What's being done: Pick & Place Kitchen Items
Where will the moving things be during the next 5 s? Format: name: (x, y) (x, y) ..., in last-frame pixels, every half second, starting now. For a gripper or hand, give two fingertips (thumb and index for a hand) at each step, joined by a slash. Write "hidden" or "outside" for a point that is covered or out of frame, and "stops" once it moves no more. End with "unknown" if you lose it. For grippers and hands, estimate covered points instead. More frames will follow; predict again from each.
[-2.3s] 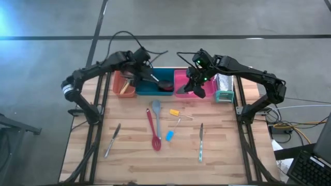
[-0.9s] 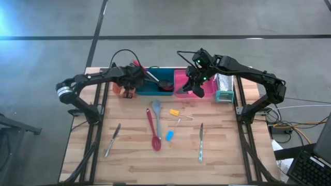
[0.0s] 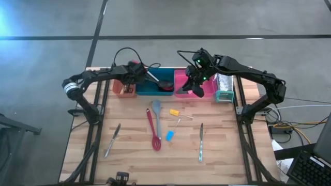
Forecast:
human hand: outside (112, 183)/(109, 179) (111, 179)/(110, 173) (112, 177)/(111, 170) outside outside outside outside outside outside outside
robot's left gripper: (131, 78)/(131, 78) (131, 75)/(131, 75) (133, 69)/(133, 69) (130, 63)/(130, 63) (135, 67)/(135, 67) (142, 84)/(142, 84) (141, 98)/(141, 98) (141, 102)/(141, 103) (140, 104)/(140, 105) stops
robot's right gripper: (183, 91)/(182, 88) (183, 90)/(182, 89) (183, 90)/(182, 89) (183, 90)/(182, 89) (183, 90)/(182, 89) (183, 90)/(182, 89) (181, 91)/(180, 90) (180, 101)/(180, 100) (179, 109)/(179, 106) (178, 112)/(177, 107) (175, 114)/(174, 108)

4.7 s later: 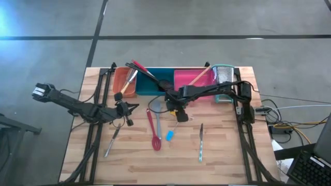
robot's right gripper: (176, 114)/(175, 109) (176, 114)/(174, 106) (172, 113)/(171, 107) (174, 116)/(173, 110) (174, 114)/(174, 114) (172, 111)/(172, 111) (181, 91)/(181, 91) (193, 82)/(193, 81) (194, 87)/(194, 87) (193, 90)/(192, 89) (192, 91)/(191, 88)

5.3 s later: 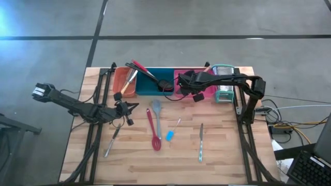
silver table knife: (201, 143) (201, 143) (201, 143) (201, 143) (201, 143) (201, 143) (201, 143) (201, 143) (201, 143) (201, 143) (197, 136)
robot's left gripper: (138, 103)/(139, 104) (138, 103)/(139, 104) (139, 103)/(139, 104) (138, 104)/(138, 104) (138, 102)/(139, 102) (139, 89)/(139, 89) (142, 89)/(142, 90) stops
robot's right gripper: (193, 89)/(191, 85) (186, 92)/(186, 90) (185, 104)/(185, 104) (187, 122)/(187, 122) (195, 136)/(195, 136) (197, 149)/(197, 149) (192, 151)/(193, 150) (199, 155)/(199, 154) (197, 151)/(201, 148) (199, 155)/(205, 150) (203, 152)/(203, 151)

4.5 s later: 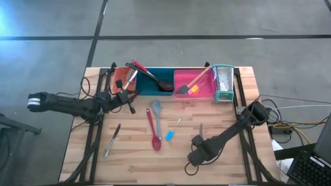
silver table knife: (201, 143) (197, 136) (194, 130) (189, 124) (180, 121) (172, 117) (168, 116) (169, 115) (169, 115) (163, 107) (138, 80)
robot's left gripper: (142, 90)/(142, 90) (142, 90)/(142, 91) (142, 91)/(142, 91) (145, 101)/(145, 102) (150, 105)/(150, 108) (160, 106)/(159, 113) (165, 108)/(163, 115) (172, 111)/(169, 118) (174, 114)/(173, 117) (168, 109)/(168, 110) (138, 76)/(139, 77)
robot's right gripper: (199, 155)/(205, 150) (203, 152)/(203, 151) (201, 147)/(201, 147) (192, 127)/(193, 127) (178, 126)/(178, 125) (173, 118)/(173, 117) (170, 117)/(171, 116) (170, 116)/(170, 115) (170, 116)/(171, 116) (170, 118)/(171, 114) (171, 116)/(172, 110)

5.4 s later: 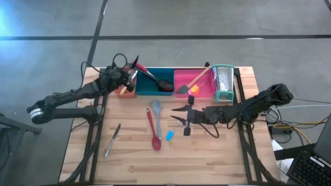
silver table knife: (130, 69) (125, 75) (127, 77) (128, 78) stops
robot's left gripper: (128, 73)/(129, 74) (123, 79)/(124, 79) (125, 83)/(126, 83) (124, 82)/(128, 84) (122, 75)/(127, 78) (131, 82)/(135, 86) (145, 107)/(143, 113) (149, 115)/(146, 120) (151, 113)/(147, 117) (151, 114)/(148, 118) (152, 124)/(148, 127)

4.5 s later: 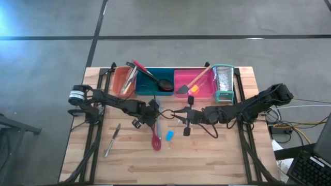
red slotted spoon: (154, 131) (154, 131) (154, 131) (154, 131) (154, 127) (154, 104) (152, 83) (151, 70) (151, 72) stops
robot's left gripper: (151, 114)/(148, 118) (152, 124)/(148, 127) (156, 131)/(152, 134) (154, 133)/(152, 134) (152, 130)/(151, 131) (156, 101)/(155, 102) (153, 83)/(152, 84) (152, 69)/(152, 70) (151, 71)/(151, 72) (153, 69)/(150, 73) (153, 63)/(150, 69)
robot's right gripper: (171, 114)/(171, 112) (171, 114)/(171, 112) (171, 114)/(171, 113) (171, 114)/(171, 113) (171, 114)/(171, 113) (172, 113)/(173, 111) (180, 109)/(181, 107) stops

